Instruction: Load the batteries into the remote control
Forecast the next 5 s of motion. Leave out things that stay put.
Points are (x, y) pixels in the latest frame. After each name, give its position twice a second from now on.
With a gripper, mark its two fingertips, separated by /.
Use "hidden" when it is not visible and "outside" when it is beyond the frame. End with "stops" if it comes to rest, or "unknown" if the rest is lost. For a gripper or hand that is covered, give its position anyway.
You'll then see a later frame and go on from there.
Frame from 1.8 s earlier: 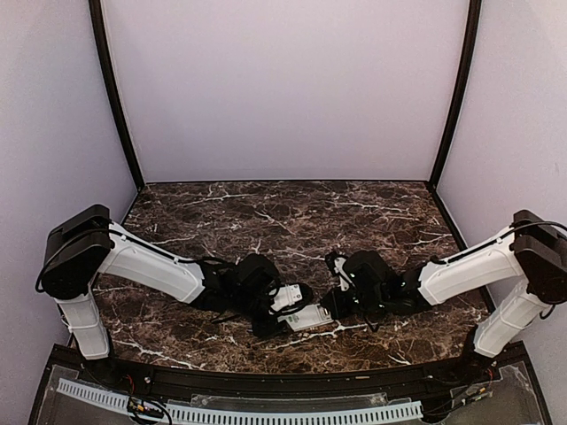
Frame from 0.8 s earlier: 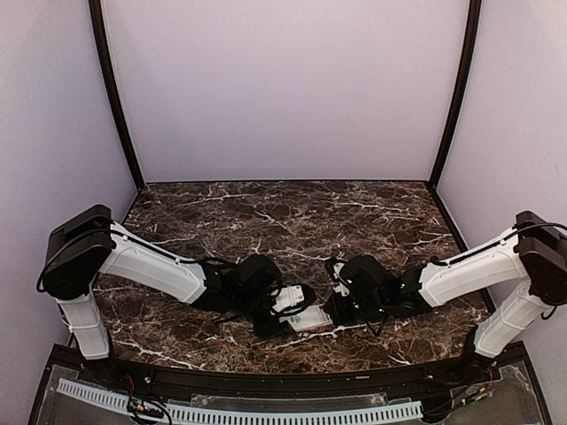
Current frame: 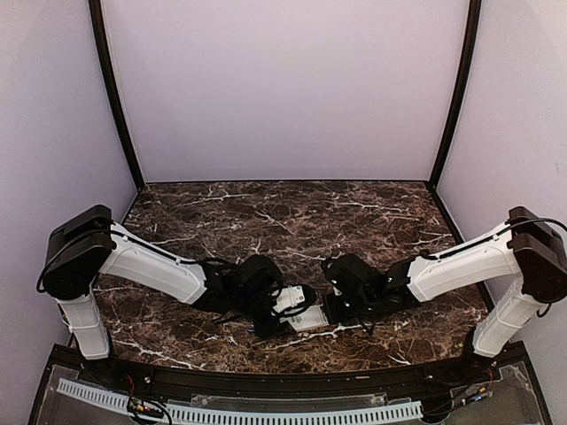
robot's right gripper: (326, 309)/(329, 308) (324, 312)/(330, 310) (323, 312)/(331, 310) (332, 304)/(341, 301) (324, 295)/(331, 293) (321, 298)/(326, 297) (321, 301)/(324, 300) (322, 305)/(324, 304) (327, 308)/(328, 308) (329, 308)/(332, 307) (324, 311)/(337, 307)

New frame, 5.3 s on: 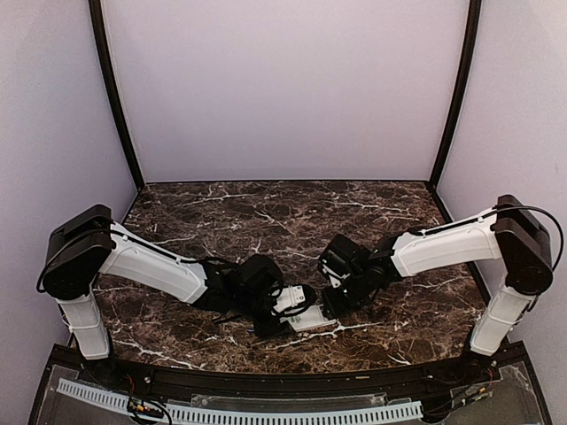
small purple battery: (255, 331) (255, 331) (255, 331) (255, 331) (255, 331) hidden hidden hidden (257, 278) (258, 220) (262, 192)
robot's left gripper: (288, 312)/(292, 332) (288, 312)/(293, 332) (288, 312)/(292, 332) (280, 275)/(289, 307) (187, 204)/(217, 221) (174, 215)/(206, 222) (175, 215)/(206, 223) (174, 213)/(205, 221) (176, 212)/(204, 221) (197, 208)/(216, 227) (228, 205)/(239, 237)
robot's right gripper: (325, 313)/(335, 310) (326, 308)/(331, 307) (326, 307)/(337, 303) (311, 278)/(323, 272) (249, 316)/(257, 301) (250, 338)/(254, 322) (251, 337)/(253, 330) (253, 332)/(254, 331) (251, 269)/(251, 268) (257, 205)/(257, 203) (262, 184)/(262, 182)

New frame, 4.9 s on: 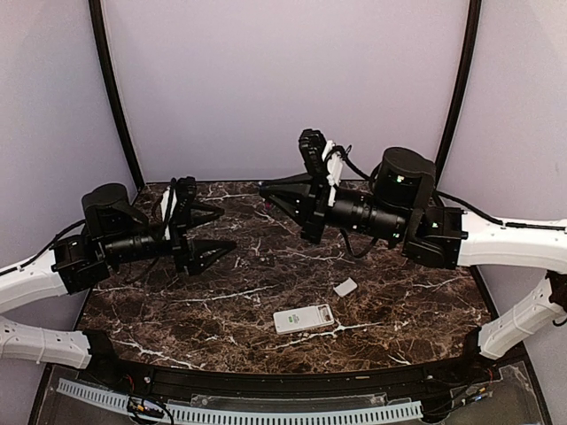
small purple battery: (264, 195) (255, 185) (252, 183) (248, 184) (245, 178) (238, 189) (246, 196) (250, 194) (255, 189) (268, 173) (322, 276)
robot's left gripper: (224, 211)/(235, 243) (245, 180)/(257, 204) (248, 181)/(255, 196) (251, 184)/(256, 195) (248, 182)/(250, 185) (238, 193)/(240, 196) (242, 201)/(243, 205) (243, 203)/(244, 206) (229, 181)/(240, 218) (236, 159)/(246, 188) (256, 256)/(269, 284)
robot's right gripper: (261, 189)/(262, 188) (251, 183)/(252, 182) (249, 179)/(250, 178) (245, 180)/(246, 180) (237, 181)/(243, 177) (255, 158)/(273, 156) (238, 204)/(248, 202) (243, 203)/(245, 203) (258, 186)/(259, 185) (272, 168)/(273, 167) (322, 277)/(324, 276)

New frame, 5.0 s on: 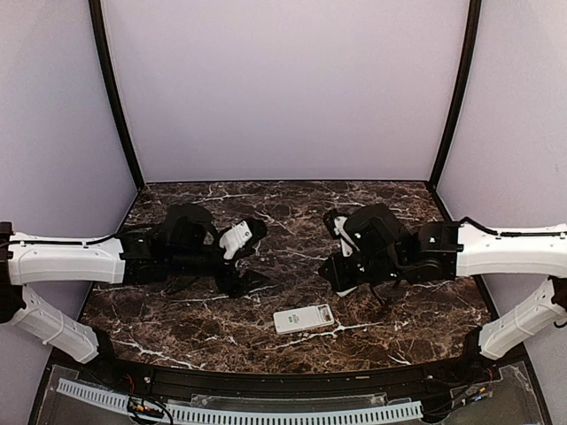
small purple battery: (322, 274) (321, 307) (322, 313) hidden hidden hidden hidden hidden hidden (323, 314) hidden
robot's left gripper: (255, 252)/(269, 280) (263, 275)/(273, 304) (262, 274)/(273, 304) (260, 275)/(271, 304) (260, 274)/(271, 303) (260, 274)/(271, 303) (260, 273)/(271, 303) (259, 273)/(271, 303) (259, 273)/(271, 303) (264, 277)/(273, 310) (267, 292)/(275, 323)
robot's right gripper: (321, 271)/(323, 270) (322, 306)/(324, 305) (324, 307)/(326, 306) (323, 311)/(325, 310) (323, 311)/(325, 309) (323, 307)/(325, 306) (323, 312)/(324, 311) (319, 316)/(324, 313) (317, 322)/(325, 318) (306, 303)/(313, 291) (329, 327)/(327, 317)

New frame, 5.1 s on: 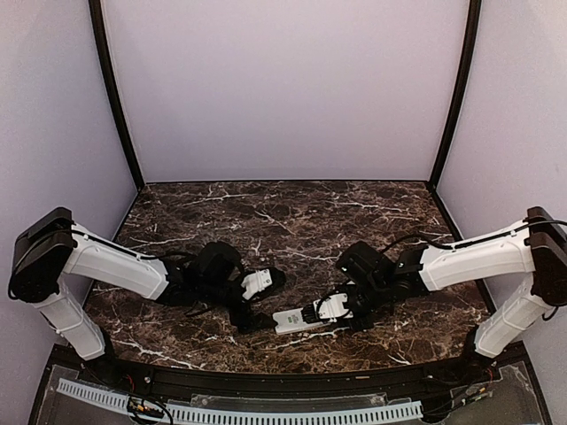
robot's left gripper: (269, 295)/(276, 325) (270, 303)/(277, 331) (276, 304)/(282, 336) (281, 307)/(285, 334) (285, 312)/(287, 332) stops

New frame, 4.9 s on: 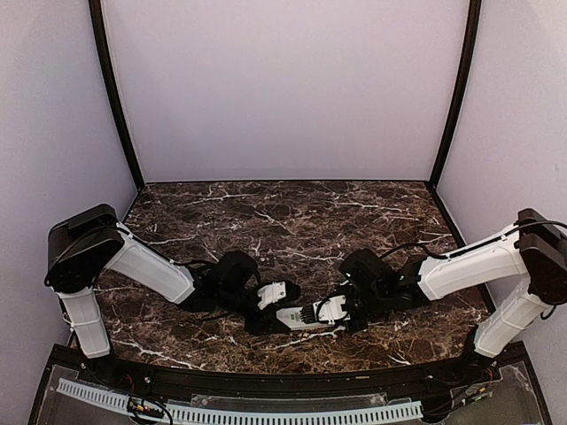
robot's left gripper: (287, 312)/(288, 331) (288, 311)/(289, 330) (288, 311)/(290, 330) (290, 310)/(292, 329) (291, 310)/(293, 328) (291, 309)/(293, 328) (291, 309)/(293, 328) (291, 309)/(293, 327) (291, 308)/(294, 327) (290, 304)/(293, 331) (281, 298)/(285, 330)
robot's right gripper: (325, 321)/(324, 316) (328, 320)/(325, 307) (326, 297)/(326, 289) (329, 286)/(329, 286) (331, 309)/(331, 309) (328, 313)/(328, 313) (327, 301)/(327, 301) (332, 315)/(332, 315) (332, 284)/(334, 284) (339, 287)/(350, 282) (339, 292)/(344, 289)

